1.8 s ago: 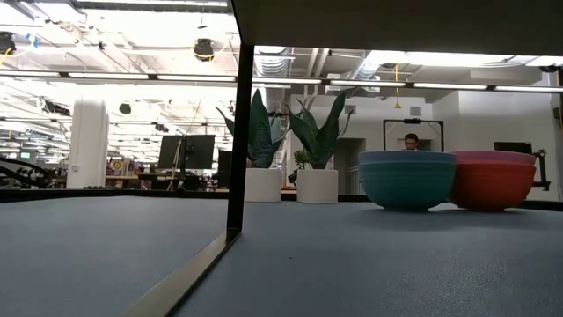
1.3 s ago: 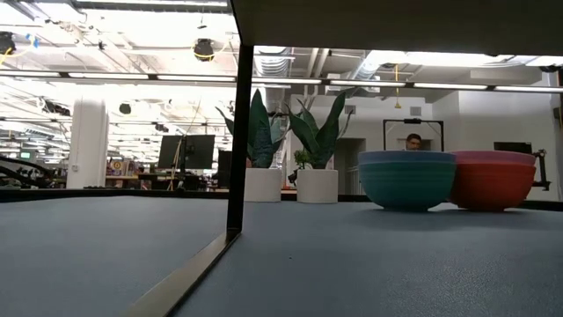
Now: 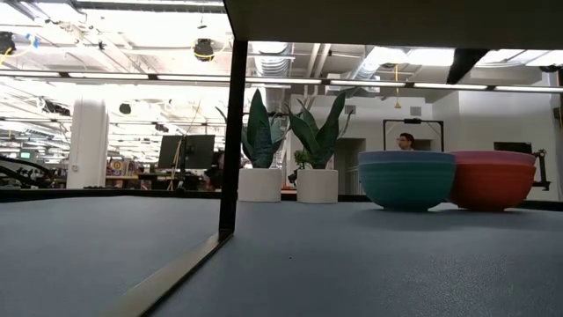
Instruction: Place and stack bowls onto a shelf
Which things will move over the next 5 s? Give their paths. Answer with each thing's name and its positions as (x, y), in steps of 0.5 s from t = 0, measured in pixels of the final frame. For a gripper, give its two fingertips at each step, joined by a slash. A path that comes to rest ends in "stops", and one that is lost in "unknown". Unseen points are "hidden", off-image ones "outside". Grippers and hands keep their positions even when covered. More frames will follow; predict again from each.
teal bowl: (407, 186) (407, 186) (407, 186) (407, 186) (409, 186) (403, 165) (423, 170) (419, 180) (411, 182) stops
light blue bowl: (407, 174) (407, 174) (407, 174) (407, 174) (409, 174) (403, 152) (408, 112) hidden hidden hidden hidden
black robot gripper: (453, 84)/(448, 83) (441, 134)/(428, 132) (429, 158)/(419, 156) (430, 166)/(422, 164) (432, 164)/(426, 163) (420, 139)/(417, 137) (419, 96)/(416, 94) outside outside outside outside

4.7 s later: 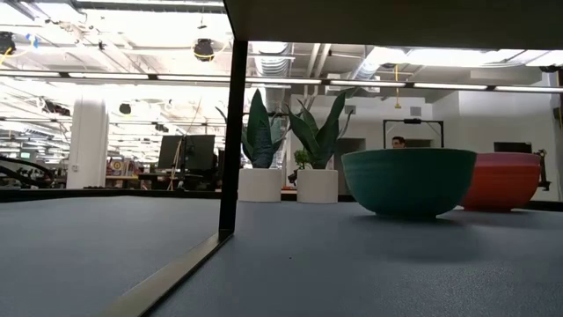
pink bowl: (491, 175) (491, 175) (491, 175) (491, 175) (491, 175) (491, 175) (488, 175) (475, 173) (466, 139) (455, 66) hidden
red bowl: (490, 188) (490, 188) (490, 188) (490, 188) (490, 188) (490, 188) (487, 187) (475, 185) stops
black robot gripper: outside outside outside outside (498, 100)/(494, 98) (475, 135)/(471, 133) (463, 158)/(461, 156) (467, 162)/(464, 160) (454, 125)/(451, 123) (448, 45)/(445, 43) outside

